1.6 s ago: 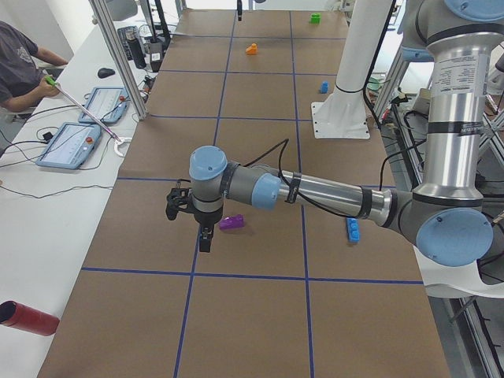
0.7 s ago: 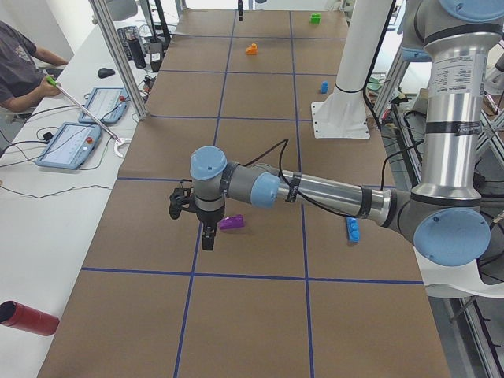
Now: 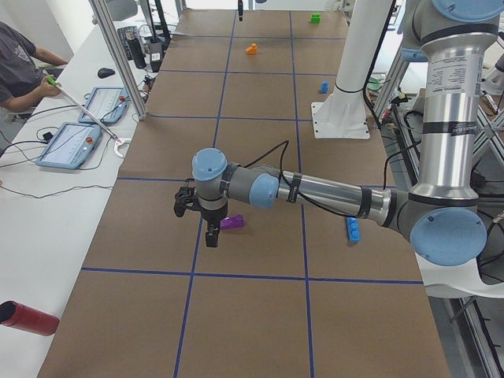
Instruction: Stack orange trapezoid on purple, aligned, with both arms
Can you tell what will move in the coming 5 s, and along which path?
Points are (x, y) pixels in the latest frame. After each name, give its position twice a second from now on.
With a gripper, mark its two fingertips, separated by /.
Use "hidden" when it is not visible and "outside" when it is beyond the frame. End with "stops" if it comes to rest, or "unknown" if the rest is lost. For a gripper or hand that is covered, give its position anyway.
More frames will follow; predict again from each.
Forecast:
purple trapezoid block: (232, 223) (232, 223) (232, 223) (232, 223) (232, 223) (232, 223) (232, 223) (232, 216) (233, 178) (234, 140) (240, 118)
robot's left gripper: (214, 245)/(219, 220) (219, 234)/(224, 210) (222, 225)/(227, 203) (235, 221)/(236, 201) (231, 232)/(231, 213) (231, 230)/(232, 211) (233, 229)/(233, 210) (234, 228)/(235, 214) (230, 198)/(230, 191) (235, 141)/(234, 134) (244, 114)/(244, 108)

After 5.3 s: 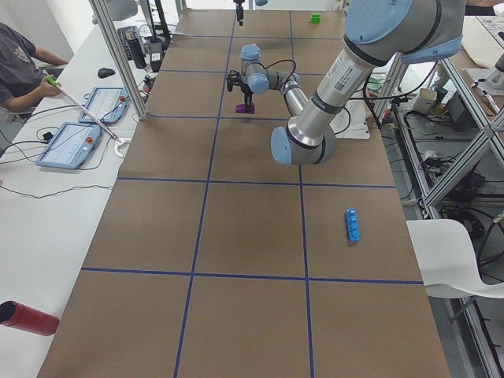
robot's left gripper: (248, 111)/(248, 106) (248, 118)/(248, 113) (248, 118)/(248, 112) (247, 114)/(247, 102) (245, 111)/(245, 98) (244, 110)/(244, 97) (244, 109)/(244, 96) (244, 109)/(244, 96) (244, 109)/(244, 96) (243, 106)/(243, 93) (238, 107)/(239, 94)
robot's right gripper: (241, 27)/(239, 23) (242, 28)/(240, 24) (242, 28)/(240, 24) (242, 30)/(240, 26) (239, 44)/(239, 37) (245, 53)/(245, 46) (250, 53)/(250, 45) (252, 53)/(252, 46) (252, 54)/(252, 49) (249, 53)/(249, 50) (238, 67)/(238, 64)

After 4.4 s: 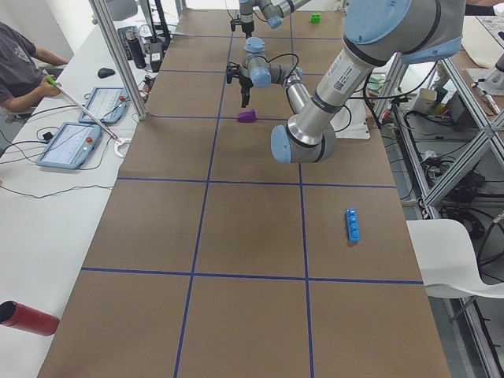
robot's left gripper: (243, 107)/(243, 94) (239, 105)/(240, 92) (230, 122)/(233, 109) (222, 146)/(227, 133) stops
robot's right gripper: (251, 53)/(251, 50) (239, 60)/(239, 58) (240, 88)/(241, 85) (242, 104)/(243, 101) (246, 107)/(246, 104) (246, 107)/(247, 104) (248, 107)/(248, 103) (251, 109)/(250, 105) stops

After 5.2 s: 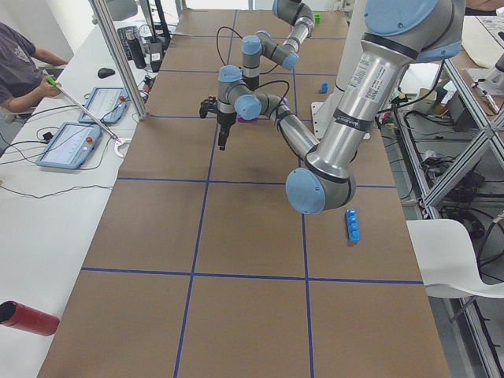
robot's left gripper: (222, 149)/(227, 136) (223, 149)/(227, 136) (223, 149)/(227, 136) (223, 149)/(227, 136) (227, 155)/(232, 141) (222, 179)/(229, 162) (207, 223)/(218, 202) (213, 246)/(224, 222) (215, 251)/(224, 226) stops
robot's right gripper: (252, 112)/(251, 108) (252, 113)/(252, 109) (253, 114)/(252, 110) (252, 113)/(251, 105) (250, 92)/(249, 83) (246, 56)/(243, 48) (248, 28)/(245, 20) (253, 20)/(251, 13) (250, 17)/(248, 10) stops

